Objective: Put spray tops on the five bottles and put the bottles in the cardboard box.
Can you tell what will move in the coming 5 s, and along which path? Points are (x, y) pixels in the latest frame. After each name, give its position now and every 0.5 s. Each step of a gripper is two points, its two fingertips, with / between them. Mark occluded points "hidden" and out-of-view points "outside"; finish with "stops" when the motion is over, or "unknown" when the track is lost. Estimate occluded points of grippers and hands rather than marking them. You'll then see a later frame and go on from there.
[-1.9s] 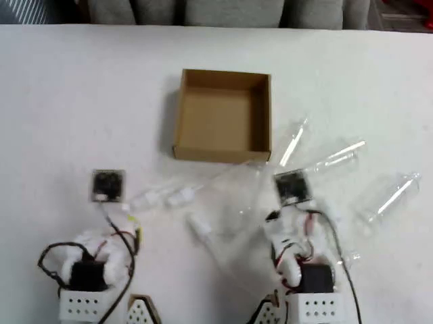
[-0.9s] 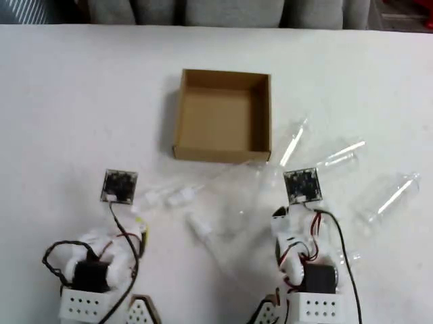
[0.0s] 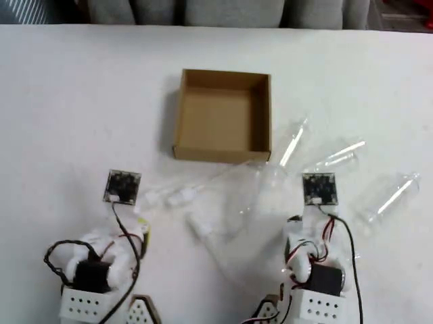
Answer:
clear plastic bottle: (244, 197) (244, 197) (244, 197) (244, 197) (244, 197) (244, 197) (244, 197) (244, 197) (244, 197) (246, 194) (238, 166)
left gripper: (133, 221)/(140, 220) (134, 205)/(141, 204) (94, 171)/(100, 171) (107, 176)/(114, 173) (115, 179)/(123, 177) (104, 181)/(111, 179) stops
right gripper: (292, 218)/(298, 216) (295, 217)/(301, 215) (297, 217)/(303, 216) (296, 218)/(302, 217) (293, 217)/(298, 212) (283, 211)/(289, 196) (274, 221)/(278, 196) (258, 215)/(258, 185) (245, 208)/(242, 177) (240, 207)/(249, 182) (231, 172)/(249, 155)

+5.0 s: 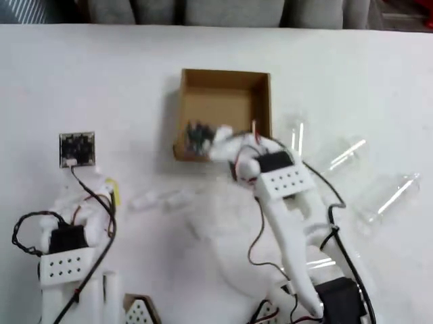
clear plastic bottle: (238, 166) (162, 140) (135, 157) (132, 158) (129, 159) (129, 159) (129, 159) (129, 159) (129, 159) (118, 162) (88, 165)
clear plastic bottle: (294, 146) (283, 144) stops
left gripper: (103, 180)/(110, 179) (74, 186)/(81, 184) (68, 186)/(75, 182) (84, 176)/(91, 173) (99, 166)/(107, 164) (102, 158)/(129, 152) (106, 157)/(142, 146) (110, 161)/(141, 148) (113, 159)/(142, 147) (103, 156)/(131, 146) (73, 158)/(102, 145)
right gripper: (231, 172)/(249, 155) (139, 140)/(165, 128) (121, 163)/(144, 148) (173, 164)/(190, 154) (225, 165)/(236, 160) (228, 172)/(238, 167) (231, 176)/(239, 171) (231, 176)/(239, 171) (231, 176)/(239, 172) (218, 186)/(225, 179) (188, 210)/(191, 195)

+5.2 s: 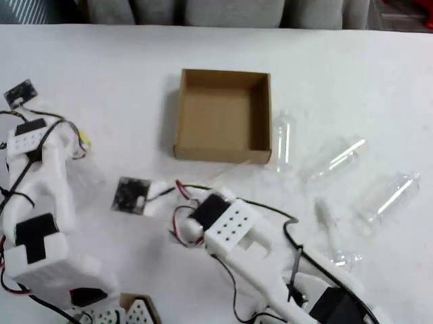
clear plastic bottle: (76, 167) (70, 165) (70, 165) (76, 160) (83, 155) (89, 149) (130, 149) (172, 150) (175, 154) stops
white spray top with tube: (154, 198) (154, 198) (154, 198) hidden hidden hidden hidden (250, 51) (194, 37) (177, 40) (179, 42)
white spray top with tube: (190, 192) (190, 192) (190, 192) (191, 196) (191, 200) (191, 205) stops
left gripper: (62, 159)/(90, 145) (55, 161)/(83, 147) (55, 161)/(83, 147) (61, 149)/(89, 136) (66, 137)/(95, 125) (72, 125)/(101, 114) (115, 131)/(148, 129) (159, 137)/(195, 144) (162, 141)/(200, 150) (159, 141)/(197, 152) (158, 140)/(196, 151)
right gripper: (175, 220)/(178, 202) (162, 221)/(163, 196) (152, 209)/(150, 192) (169, 183)/(172, 169) (186, 156)/(194, 146) (202, 130)/(216, 122) (217, 89)/(237, 83) (231, 49)/(258, 44) (173, 24)/(207, 17) (155, 29)/(189, 20) (158, 31)/(191, 22)

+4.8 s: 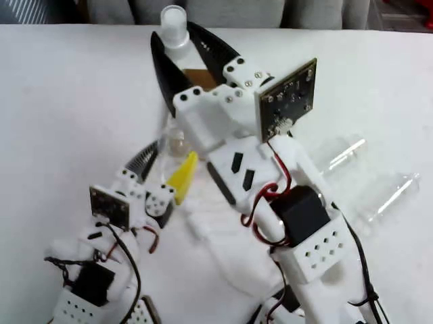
clear plastic bottle: (172, 155) (173, 153) (173, 155) (173, 155) (172, 155) (172, 155) (173, 155) (173, 154) (173, 154) (173, 153) (170, 143)
white spray top with tube: (176, 42) (183, 41) (189, 69) (168, 105) (169, 118) (176, 121) (177, 122) (177, 122) (172, 120) (173, 120) (162, 115)
left gripper: (159, 140)/(196, 152) (158, 140)/(196, 148) (158, 140)/(196, 151) (158, 140)/(196, 151) (157, 140)/(195, 151) (158, 140)/(195, 151) (158, 140)/(196, 150) (158, 140)/(196, 149) (157, 140)/(195, 148) (157, 140)/(196, 148) (150, 125)/(191, 132)
right gripper: (154, 31)/(188, 22) (162, 31)/(194, 22) (170, 59)/(200, 50) (150, 97)/(173, 86) (153, 112)/(175, 101) (164, 113)/(190, 96) (194, 86)/(205, 80) (203, 88)/(208, 84) (190, 94)/(196, 90) (224, 115)/(229, 111) (242, 171)/(249, 168)

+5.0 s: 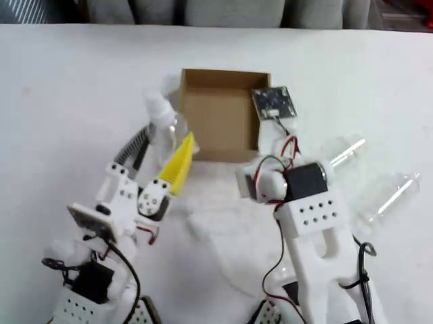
clear plastic bottle: (170, 143) (175, 91) (196, 74) (190, 84) (185, 94) (197, 111) (204, 121) (208, 132) (202, 137) (200, 133) (199, 128)
white spray top with tube: (162, 115) (168, 53) (198, 35) (191, 44) (184, 53) (194, 72) (210, 82) (212, 93) (204, 98) (202, 95) (199, 92)
left gripper: (150, 125)/(191, 132) (160, 72)/(197, 78) (183, 57)/(214, 62) (179, 68)/(210, 72) (175, 80)/(205, 82) (179, 101)/(214, 101) (190, 107)/(226, 112) (193, 117)/(229, 124) (186, 120)/(224, 127) (184, 116)/(223, 123) (182, 112)/(221, 118)
right gripper: (242, 171)/(249, 168) (269, 188)/(276, 186) (274, 196)/(281, 194) (248, 186)/(255, 184) (223, 176)/(229, 173) (192, 175)/(198, 172) (198, 171)/(210, 164) (207, 169)/(219, 161) (205, 168)/(217, 160) (213, 173)/(223, 168) (220, 179)/(228, 175)

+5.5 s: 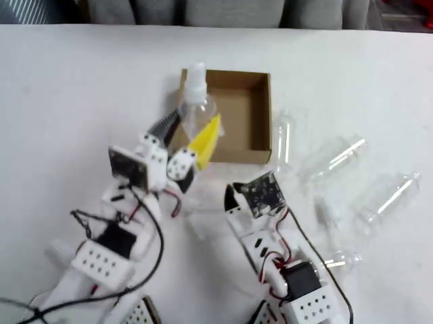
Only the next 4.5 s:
clear plastic bottle: (198, 124) (193, 82) (194, 74) (197, 77) (195, 80) (194, 82) (193, 84) stops
white spray top with tube: (196, 90) (191, 45) (193, 39) (196, 45) (195, 48) (195, 52) (195, 55) (195, 59) stops
left gripper: (181, 108)/(220, 114) (180, 66)/(211, 70) (183, 59)/(211, 61) (186, 64)/(213, 66) (184, 66)/(210, 68) (183, 67)/(212, 70) (183, 68)/(214, 72) (182, 69)/(217, 74) (175, 71)/(211, 75) (170, 72)/(207, 76)
right gripper: (228, 184)/(234, 183) (244, 187)/(250, 185) stops

